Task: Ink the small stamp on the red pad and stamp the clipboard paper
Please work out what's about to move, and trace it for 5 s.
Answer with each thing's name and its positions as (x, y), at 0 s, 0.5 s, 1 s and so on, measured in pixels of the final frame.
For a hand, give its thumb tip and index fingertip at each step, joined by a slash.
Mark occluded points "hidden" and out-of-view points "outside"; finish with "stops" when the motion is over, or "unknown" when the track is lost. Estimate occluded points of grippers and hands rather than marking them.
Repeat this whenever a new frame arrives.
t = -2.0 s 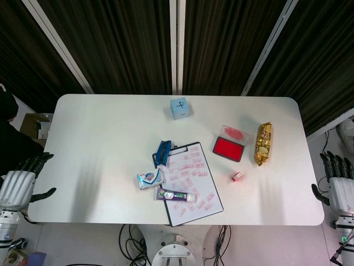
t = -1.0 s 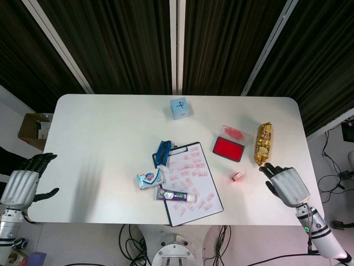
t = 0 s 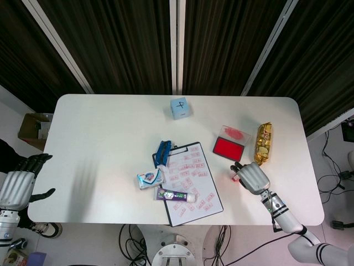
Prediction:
small red and white stamp: (238, 176) (238, 176) (236, 175) (235, 159) (231, 148) (228, 145) (227, 146) (228, 144) (229, 140) (219, 157) (208, 176)
left robot hand: (54, 190)/(52, 156) (54, 190)/(52, 156) (54, 189)/(51, 156) (52, 189)/(49, 156) (50, 189)/(45, 156) (48, 189)/(43, 155) stops
right robot hand: (240, 180)/(232, 167) (238, 179)/(233, 171) (237, 177)/(232, 171) (236, 162)/(232, 155) (232, 151)/(229, 144) (228, 148)/(226, 141) (227, 149)/(224, 141) (228, 147)/(225, 139) (229, 143)/(227, 136) (220, 160)/(217, 153) (209, 178)/(204, 172)

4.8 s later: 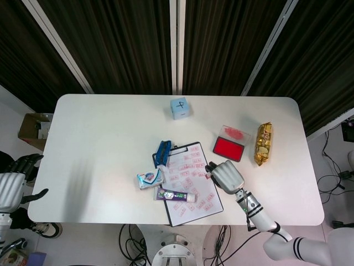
small red and white stamp: (210, 175) (204, 178) (199, 180) (196, 180) (196, 181) (196, 181) (196, 178) (210, 163) (233, 169) (233, 173) (233, 175)
right robot hand: (212, 177)/(207, 170) (206, 180)/(200, 174) (200, 182)/(195, 175) (198, 182)/(192, 175) (197, 183)/(191, 176) (197, 183)/(190, 176) (196, 181)/(191, 174) (212, 166)/(208, 160) (234, 172)/(230, 165) (233, 176)/(229, 169) (233, 178)/(230, 171)

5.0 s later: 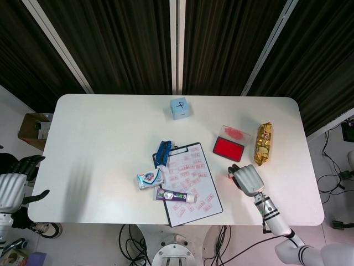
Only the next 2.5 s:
right robot hand: (233, 178)/(230, 171) (234, 179)/(230, 171) (235, 180)/(230, 171) (236, 180)/(228, 168) (243, 179)/(234, 158) (297, 185)/(298, 155)

